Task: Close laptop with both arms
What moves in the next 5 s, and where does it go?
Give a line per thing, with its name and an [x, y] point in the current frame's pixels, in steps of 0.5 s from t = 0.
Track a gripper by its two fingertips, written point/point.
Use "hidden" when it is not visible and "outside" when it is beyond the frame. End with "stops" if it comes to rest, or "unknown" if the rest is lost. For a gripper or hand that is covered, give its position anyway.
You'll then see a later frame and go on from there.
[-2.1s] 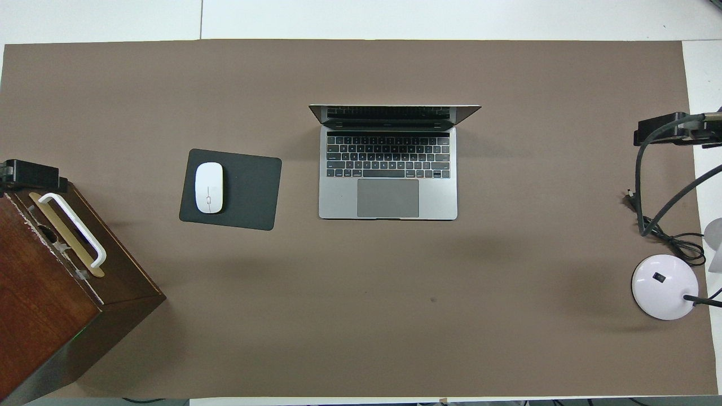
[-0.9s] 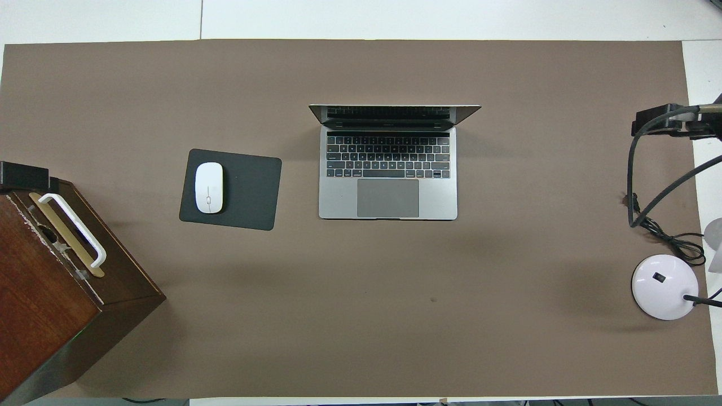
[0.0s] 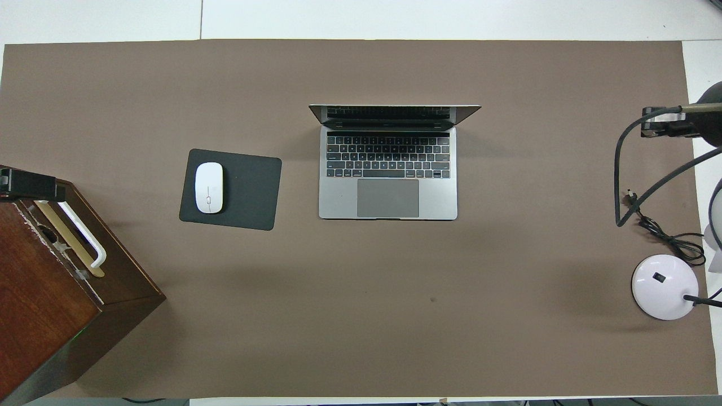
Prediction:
robot's left gripper: [56, 193]/outside [54, 193]/[17, 196] [39, 192]/[38, 192] [68, 170]/[67, 171] [130, 186]/[130, 186] [210, 204]/[210, 204] [270, 209]/[269, 209] [306, 206]/[306, 206] [321, 206]/[321, 206] [326, 205]/[325, 205] [330, 207]/[330, 207]
robot's right gripper: [647, 129]/[647, 129] [605, 128]/[605, 128] [559, 110]/[559, 110] [545, 94]/[544, 94] [531, 83]/[530, 83] [499, 76]/[498, 76] [471, 78]/[471, 78] [458, 72]/[457, 72] [458, 68]/[457, 68] [451, 67]/[451, 67] [446, 59]/[445, 59]

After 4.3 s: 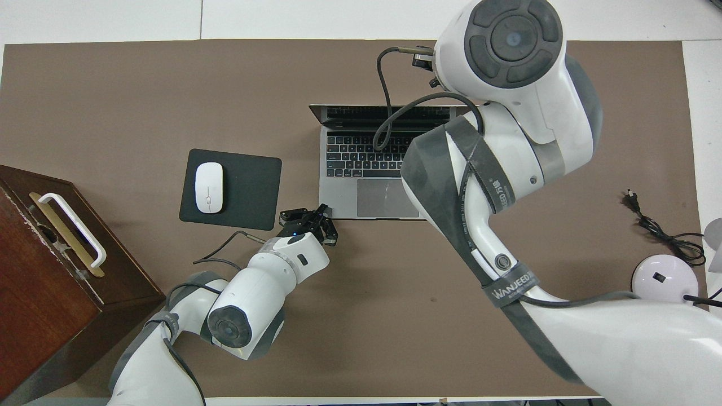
robot's right gripper: [451, 69]/[450, 68] [447, 60]/[446, 60] [435, 59]/[435, 59] [419, 56]/[419, 56] [416, 49]/[416, 49] [407, 48]/[406, 48] [399, 56]/[399, 56] [394, 71]/[393, 71] [390, 97]/[389, 97] [398, 115]/[397, 115] [396, 129]/[395, 129]

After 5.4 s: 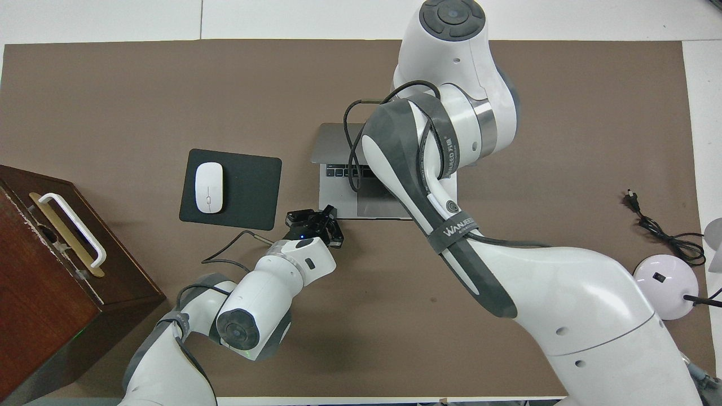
robot's right gripper: [400, 146]/[400, 146] [402, 154]/[401, 154] [400, 169]/[400, 169] [400, 174]/[399, 174] [397, 177]/[397, 177] [397, 179]/[396, 179] [397, 180]/[396, 179] [396, 180]/[396, 180] [394, 182]/[394, 181] [414, 176]/[414, 176] [483, 140]/[483, 140]

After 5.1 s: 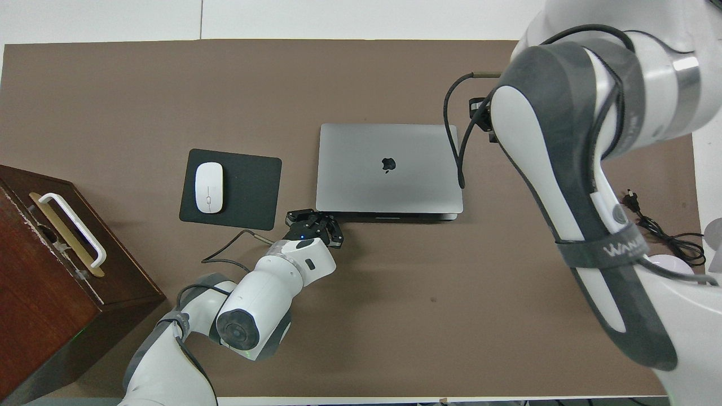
robot's left gripper: [330, 207]/[330, 206] [323, 203]/[323, 202] [311, 203]/[311, 203] [306, 207]/[305, 207] [258, 201]/[258, 201] [178, 182]/[178, 182] [111, 177]/[103, 177] [97, 177]/[45, 178] [73, 179]/[16, 181] [59, 178]/outside [54, 170]/outside
robot's right gripper: [497, 136]/[496, 136] [602, 114]/[573, 119] outside/[660, 117] [709, 134]/[645, 142] [699, 148]/[637, 153] [705, 150]/[642, 152] [702, 148]/[639, 152] [714, 150]/[650, 151] stops

